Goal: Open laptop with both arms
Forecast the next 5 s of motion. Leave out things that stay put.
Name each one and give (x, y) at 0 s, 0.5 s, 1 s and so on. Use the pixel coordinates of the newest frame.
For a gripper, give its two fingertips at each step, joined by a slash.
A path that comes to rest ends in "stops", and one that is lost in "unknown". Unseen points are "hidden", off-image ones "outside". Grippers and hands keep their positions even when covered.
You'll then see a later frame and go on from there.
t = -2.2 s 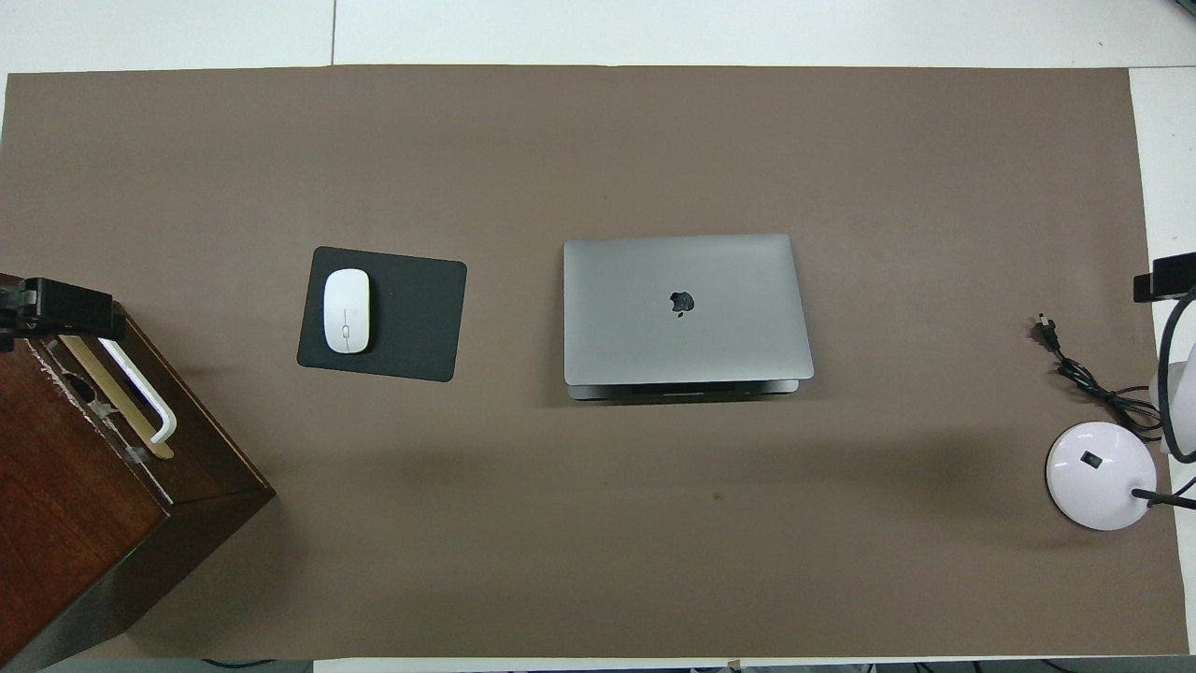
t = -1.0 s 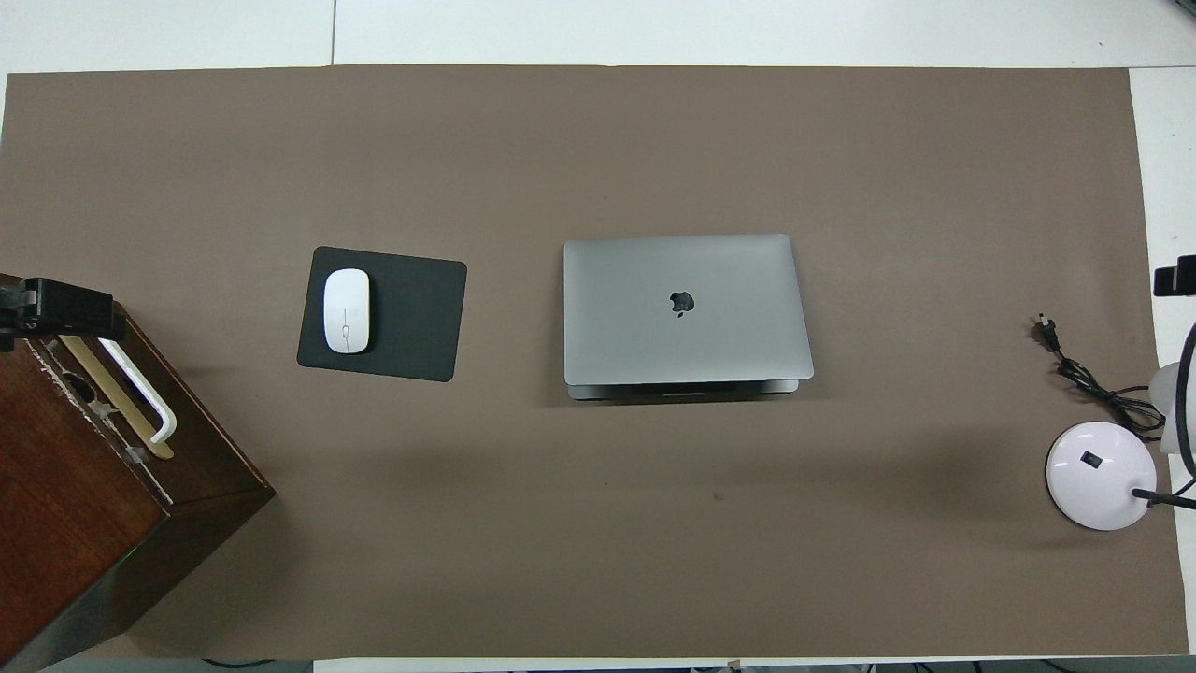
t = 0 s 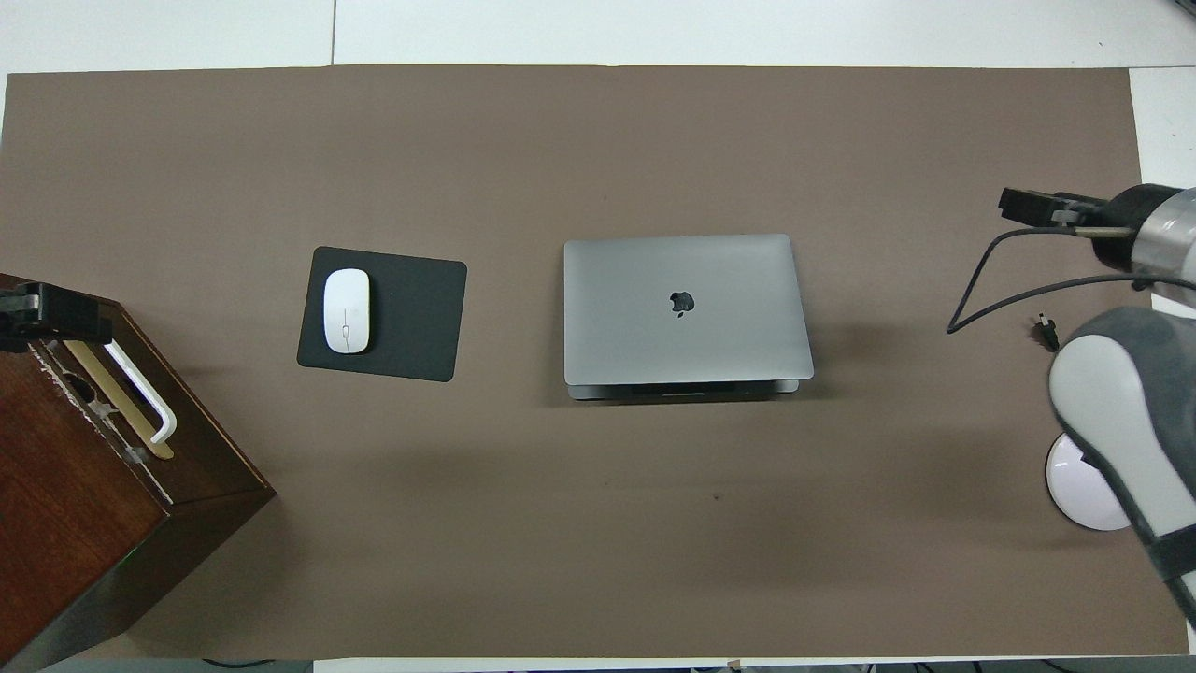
robot's left gripper: (101, 329)/(16, 339) (67, 323)/(67, 323) (140, 317)/(139, 317) (294, 352)/(293, 352) (411, 405)/(410, 404) (489, 415)/(489, 415) (549, 415)/(549, 414) (559, 419)/(559, 419) (566, 412)/(566, 412) (579, 400)/(579, 400) (580, 387)/(579, 386)
robot's right gripper: (1087, 204)/(1007, 195) (899, 257)/(851, 227) (790, 307)/(767, 259) (747, 328)/(720, 282) (724, 339)/(695, 294) (699, 351)/(670, 308) (702, 351)/(672, 309) (727, 356)/(689, 317) (721, 359)/(680, 323) (702, 365)/(661, 330) (685, 370)/(645, 334)

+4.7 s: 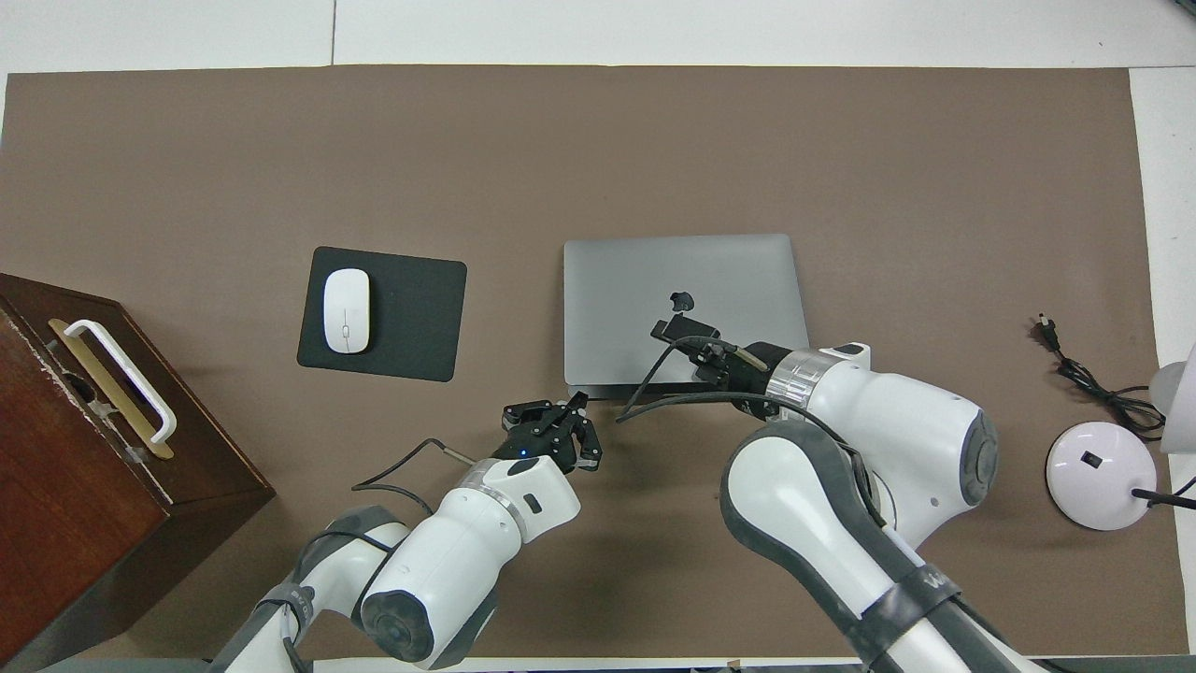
robot's left gripper: (584, 395)/(584, 394) (575, 379)/(575, 379) (583, 370)/(583, 370) stops
robot's right gripper: (698, 366)/(657, 330) (682, 374)/(641, 338) (683, 384)/(641, 348) (680, 395)/(638, 361) (683, 397)/(641, 363) (684, 397)/(642, 363) (683, 391)/(640, 356) (680, 385)/(637, 350) (677, 380)/(635, 345) (667, 367)/(624, 331) (663, 340)/(620, 302)

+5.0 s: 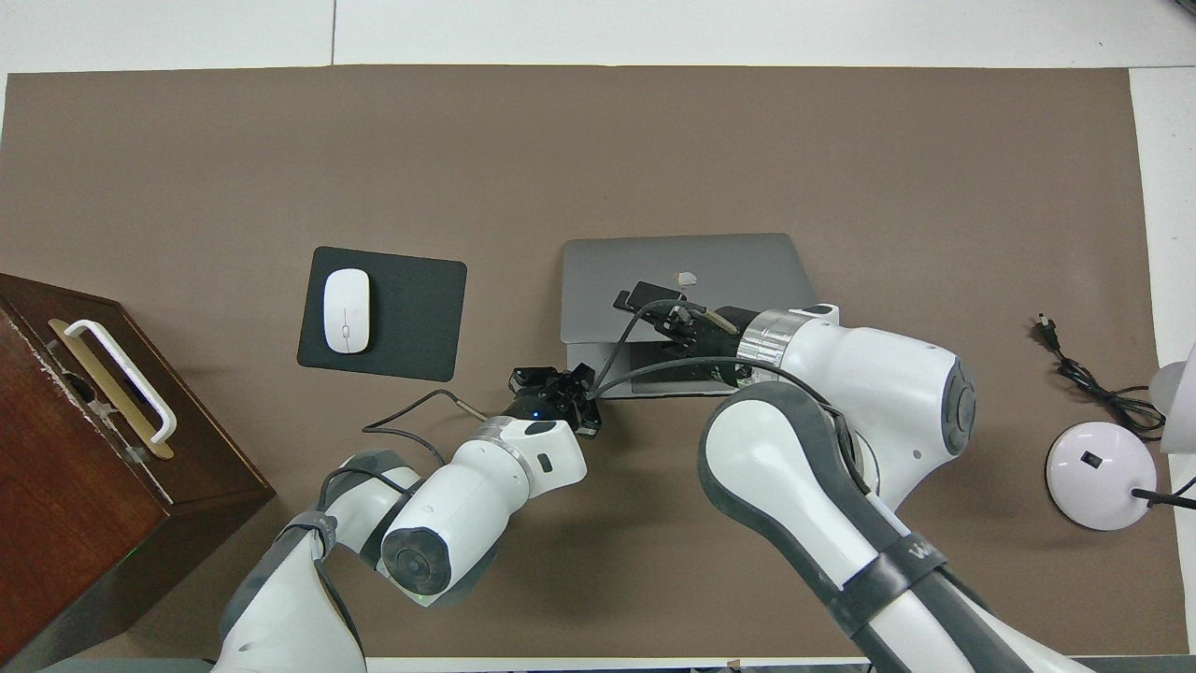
silver laptop: (688, 316) (688, 316) (688, 316) (686, 310) (686, 294) stops
robot's right gripper: (663, 338)/(620, 301) (650, 306)/(602, 265) (667, 276)/(617, 234) (695, 234)/(643, 191) (713, 199)/(656, 158) (739, 181)/(682, 141) (783, 180)/(721, 146) (834, 182)/(765, 156) (942, 188)/(862, 180) (1170, 191)/(1076, 197) (1113, 226)/(1024, 231)

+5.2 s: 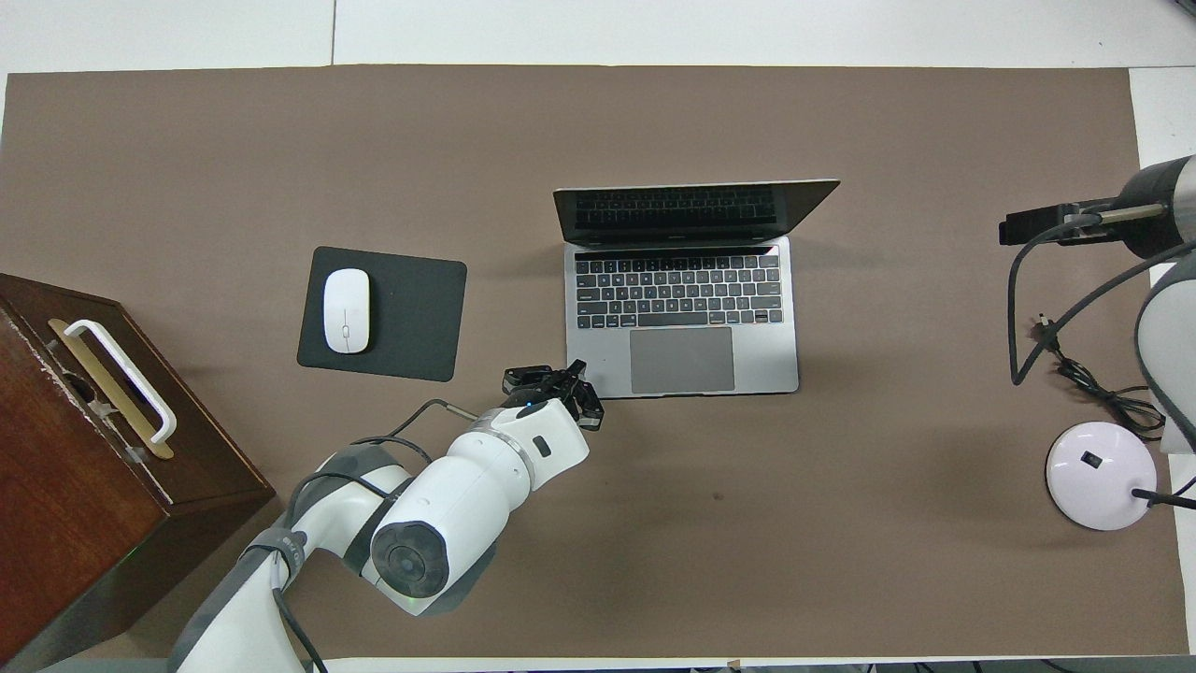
robot's left gripper: (582, 364)/(581, 364) (551, 375)/(550, 375) (495, 364)/(494, 364) (389, 340)/(389, 340) (214, 319)/(210, 318) (141, 314)/(53, 305) (95, 312)/outside (48, 280)/outside (84, 275)/outside (114, 308)/(13, 308) (118, 302)/(17, 304)
robot's right gripper: (1096, 225)/(1007, 231) (1126, 234)/(1032, 239) (1129, 234)/(1035, 240) stops

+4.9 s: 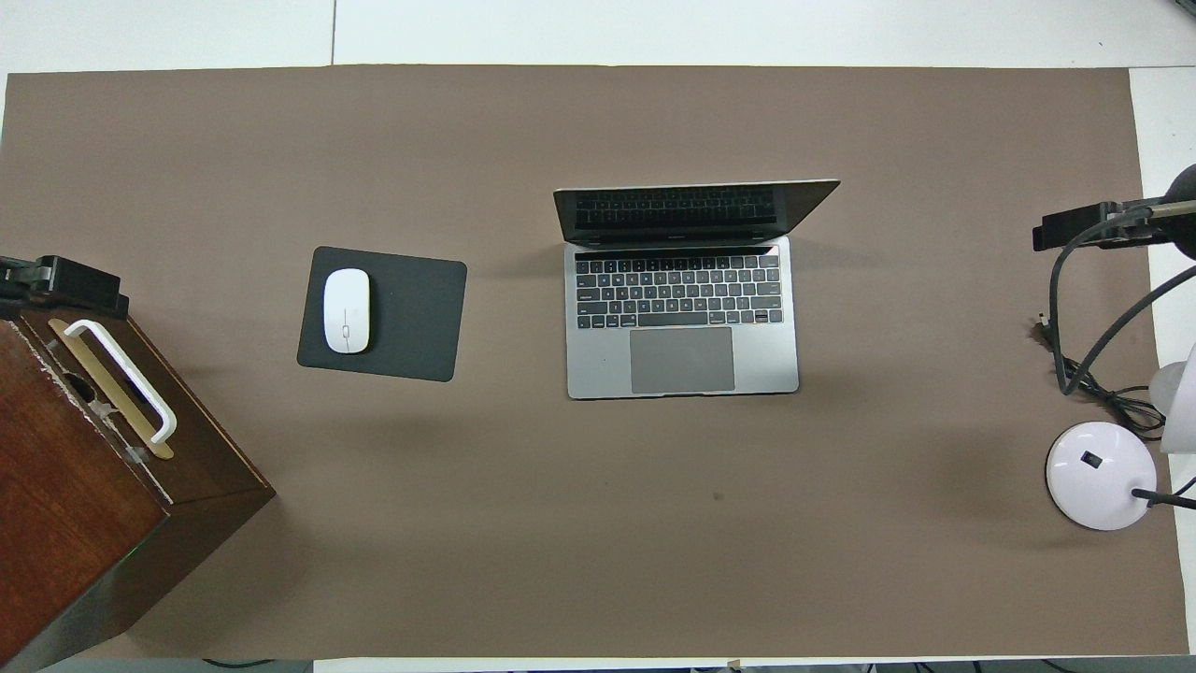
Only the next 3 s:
robot's right gripper: (1136, 233)/(1041, 237) (1140, 234)/(1046, 238) (1144, 248)/(1050, 251) (1141, 281)/(1048, 283) (1135, 307)/(1043, 311) stops

